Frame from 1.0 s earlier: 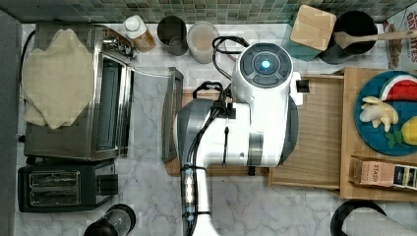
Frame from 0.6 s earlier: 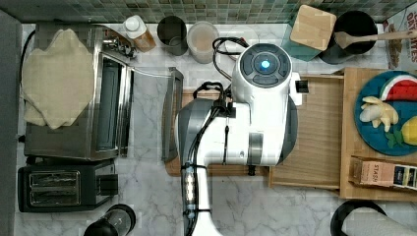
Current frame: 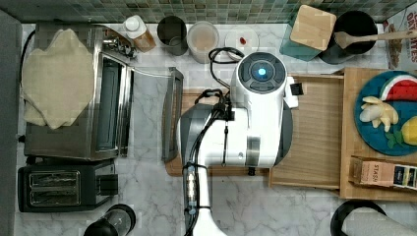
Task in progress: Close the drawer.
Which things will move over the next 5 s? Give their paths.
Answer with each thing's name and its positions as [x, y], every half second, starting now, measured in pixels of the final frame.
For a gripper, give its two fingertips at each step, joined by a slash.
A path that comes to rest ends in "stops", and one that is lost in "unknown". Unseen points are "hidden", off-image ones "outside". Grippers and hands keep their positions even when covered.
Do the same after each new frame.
gripper: [248, 118]/[243, 114] [247, 115]/[241, 113] [251, 81]/[247, 78] [240, 108]/[236, 105] [241, 117]/[237, 114] [250, 122]/[246, 119] stops

